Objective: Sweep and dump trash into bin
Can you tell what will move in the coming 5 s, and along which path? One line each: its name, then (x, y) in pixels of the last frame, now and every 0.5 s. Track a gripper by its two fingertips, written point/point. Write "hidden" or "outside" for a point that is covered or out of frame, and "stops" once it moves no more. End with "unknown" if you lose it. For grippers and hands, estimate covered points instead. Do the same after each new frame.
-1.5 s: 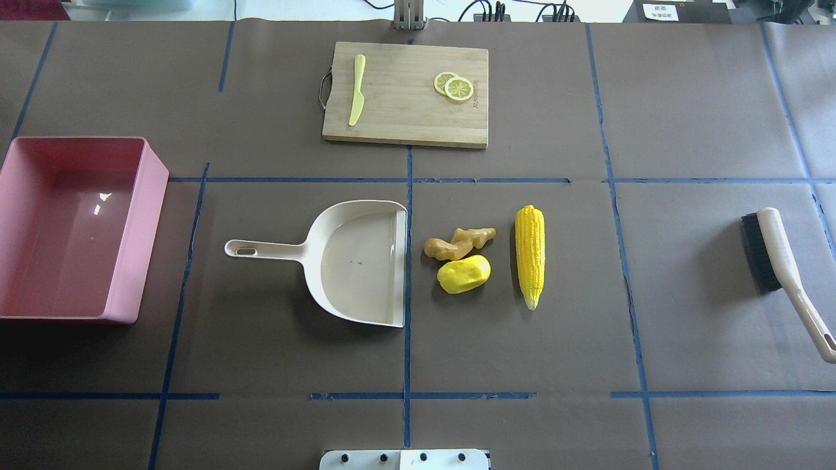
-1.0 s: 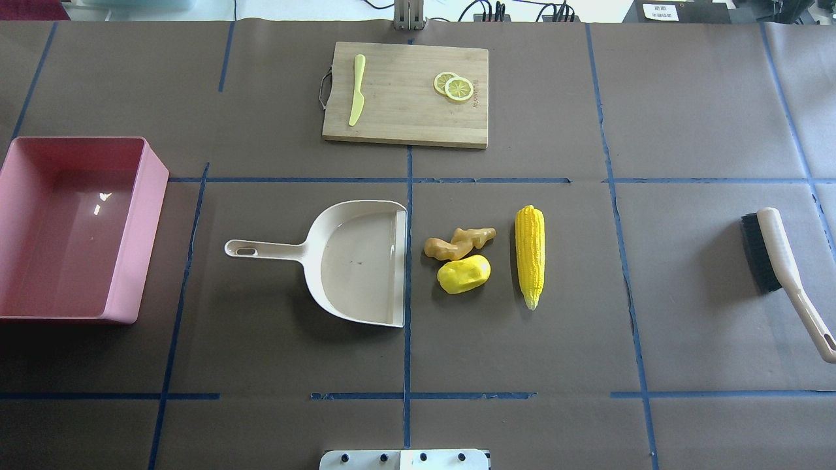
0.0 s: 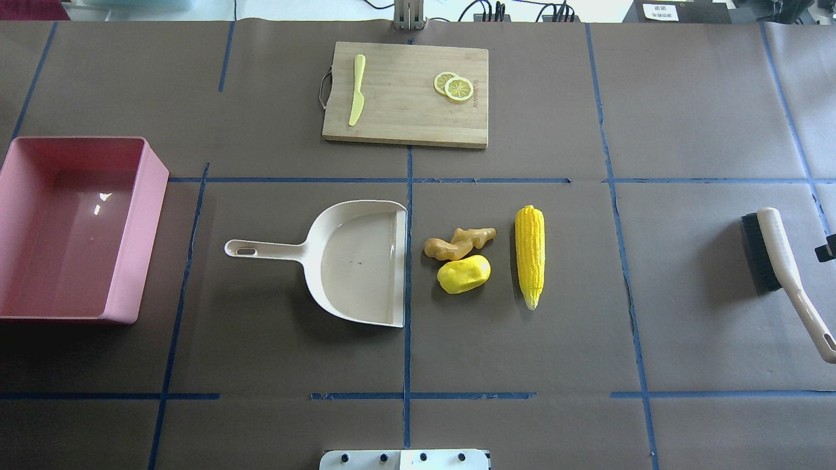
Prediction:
robot's left gripper: outside outside outside outside outside outside outside outside (36, 114)/(54, 156) (178, 146)/(182, 193) (253, 196)/(254, 243)
robot's right gripper: (817, 257)/outside (784, 288)/(834, 286) (773, 308)/(823, 305) (771, 319)/(815, 314) (785, 321)/(799, 319) (782, 319)/(796, 317) (777, 317)/(790, 315) stops

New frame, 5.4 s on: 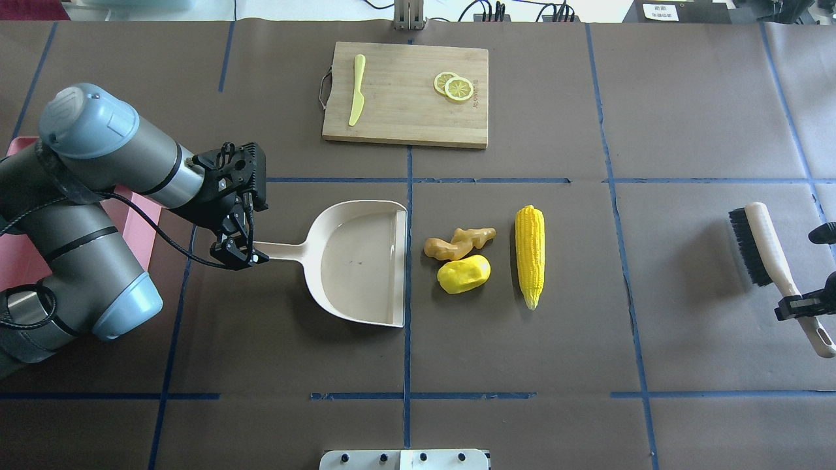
beige hand brush with black bristles: (771, 264) (772, 264) (773, 265) (775, 265) (775, 265) (775, 265) (775, 265) (774, 265) (771, 264) (753, 260) (688, 256)
robot's left gripper: (265, 213)/(265, 260) (268, 221)/(266, 268) (278, 244)/(275, 291) (281, 246)/(278, 291) (278, 249)/(277, 280) (277, 253)/(277, 269) (280, 247)/(279, 263) (279, 239)/(277, 255) stops
robot's right gripper: (775, 315)/(789, 314) (777, 316)/(790, 314) (778, 317)/(792, 315) (779, 317)/(793, 316) (780, 318)/(793, 316) (780, 317)/(793, 316) (780, 317)/(793, 316) (779, 317)/(793, 316) (778, 317)/(791, 315) (759, 312)/(772, 312) (687, 308)/(700, 309)

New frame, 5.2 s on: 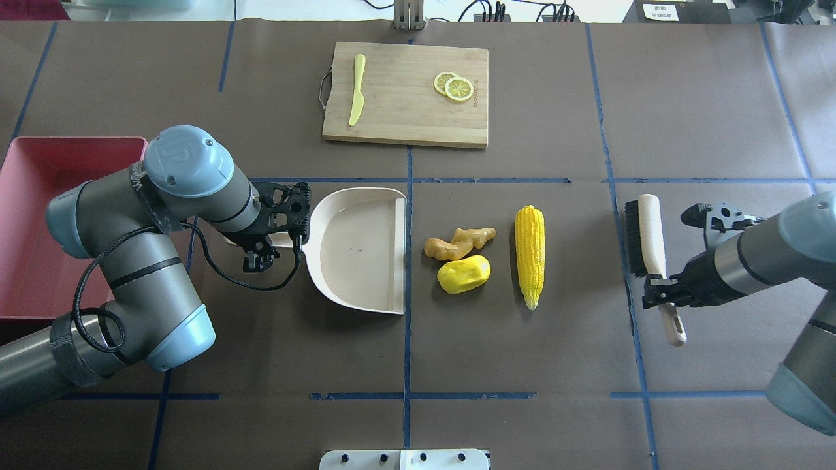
beige hand brush with black bristles: (650, 256) (586, 255) (567, 264) (552, 274) (523, 284) (505, 294) (491, 297) (478, 301) (462, 303) (443, 300) (425, 296)
ginger root: (458, 244) (458, 244) (458, 244) (458, 244) (451, 243) (446, 239) (437, 235) (429, 232) (418, 229) (405, 223) (390, 218)
lumpy yellow toy vegetable: (464, 274) (464, 274) (464, 274) (464, 274) (458, 275) (442, 277) (429, 280) (416, 283) (407, 283) (391, 282) (372, 281)
yellow corn cob: (530, 255) (530, 255) (526, 255) (521, 255) (497, 252) (483, 255) (469, 257) (455, 259) (443, 258) (427, 255) (409, 251)
robot's right gripper: (645, 304)/(658, 306) (573, 301)/(587, 303) (553, 313)/(567, 315) (538, 324)/(552, 326) (510, 334)/(524, 336) (491, 344)/(505, 346) (475, 347)/(489, 349) (461, 353)/(475, 355) (444, 353)/(458, 356) (427, 350)/(441, 353) (406, 346)/(421, 349)

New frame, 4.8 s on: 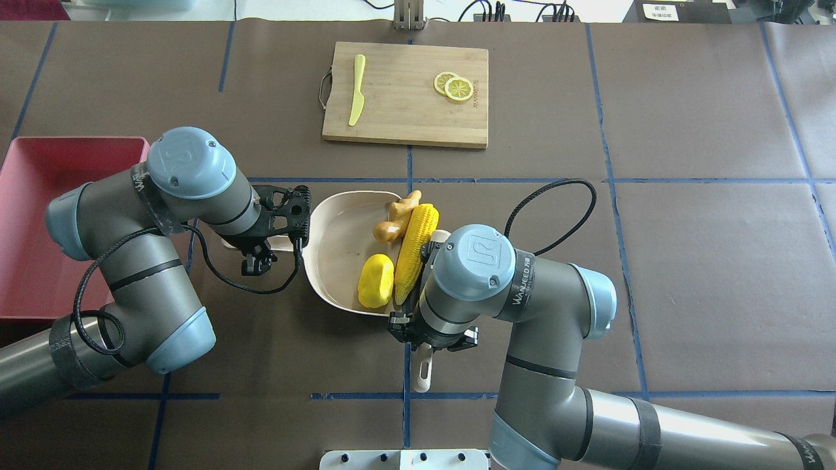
beige hand brush with black bristles: (430, 298) (416, 294) (403, 289) (390, 287) (380, 286) (371, 285) (366, 285) (364, 286) (374, 289) (384, 291) (409, 294)
ginger root: (397, 218) (377, 217) (359, 217) (347, 218) (340, 218) (337, 218) (336, 218) (336, 218) (337, 218) (339, 218) (346, 221)
lumpy yellow toy vegetable: (376, 281) (366, 281) (354, 281) (341, 278) (333, 275) (333, 275) (332, 275) (332, 275) (333, 274) stops
yellow corn cob: (415, 252) (399, 249) (383, 247) (372, 246) (366, 245) (363, 245) (362, 245) (362, 245) (363, 247) (369, 247) (383, 248)
robot's right gripper: (414, 348)/(429, 350) (398, 344)/(412, 346) (388, 342)/(403, 343) (374, 339)/(389, 341) (365, 338)/(380, 339) (356, 337)/(371, 338) (350, 336)/(366, 337) (348, 336)/(363, 338) (357, 339)/(372, 341) (369, 341)/(384, 343) (396, 346)/(411, 347)

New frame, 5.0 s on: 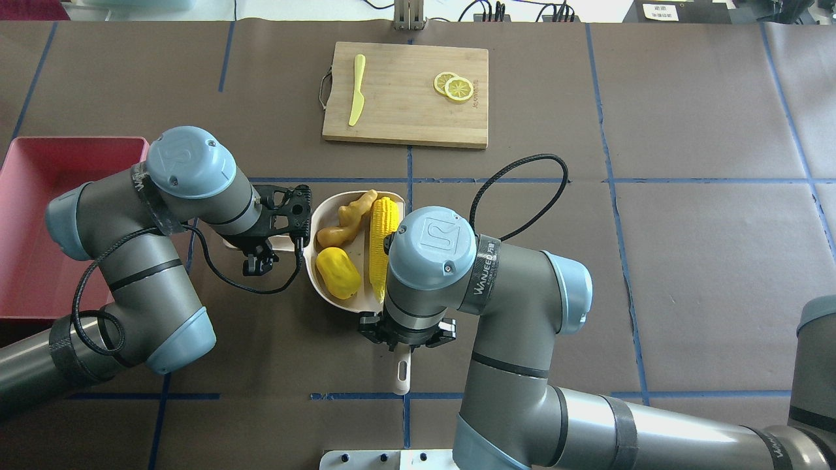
beige dustpan: (344, 252) (345, 250) (345, 248) (350, 241) (342, 221) (286, 172) (196, 138) (113, 113) (54, 100) (33, 117) (12, 134)
beige hand brush with black bristles: (404, 295) (455, 282) (484, 275) (489, 276) stops
ginger root: (346, 221) (346, 220) (347, 218) (350, 211) (339, 193) (282, 148) (197, 113) (117, 88) (61, 75) (37, 87) (13, 100)
lumpy yellow toy vegetable: (338, 273) (338, 271) (339, 269) (343, 262) (333, 246) (273, 205) (183, 173) (105, 148) (54, 134) hidden hidden
yellow corn cob: (383, 248) (385, 246) (386, 242) (390, 234) (378, 212) (319, 164) (231, 130) (153, 106) (99, 93) (75, 117) (51, 141)
robot's left gripper: (276, 245)/(275, 261) (276, 244)/(275, 260) (276, 242)/(275, 258) (282, 241)/(282, 257) (273, 226)/(273, 242) (215, 190)/(214, 207) (127, 152)/(125, 169) (44, 128)/(43, 146) outside outside outside
robot's right gripper: (392, 346)/(407, 347) (450, 336)/(465, 336) (482, 330)/(497, 328) (488, 330)/(503, 328) stops

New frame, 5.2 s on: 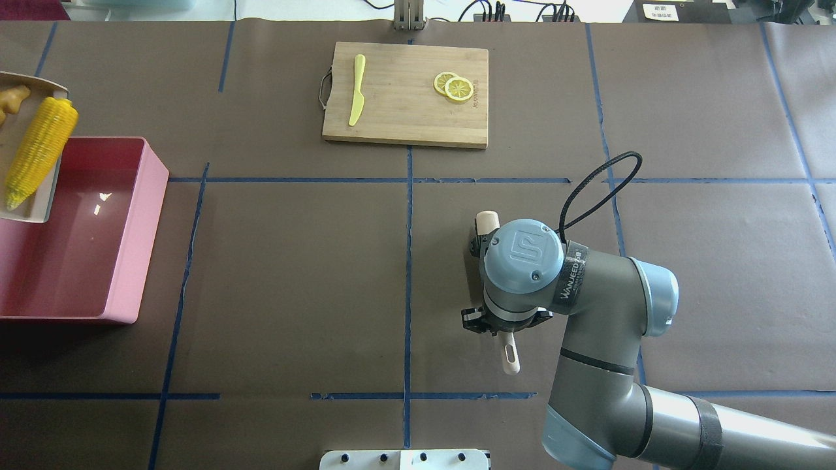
beige dustpan: (3, 142) (0, 149) (0, 149) (0, 147) (0, 142) (2, 140) (9, 140) (11, 141) (5, 142) (0, 129) (0, 124)
ginger root: (3, 106) (19, 146) (68, 219) (98, 234) stops
lumpy yellow toy vegetable: hidden hidden (0, 201) (0, 199) (0, 194) (0, 191) (1, 193) (1, 195) hidden hidden (68, 204)
yellow corn cob: (40, 151) (119, 229) (124, 232) stops

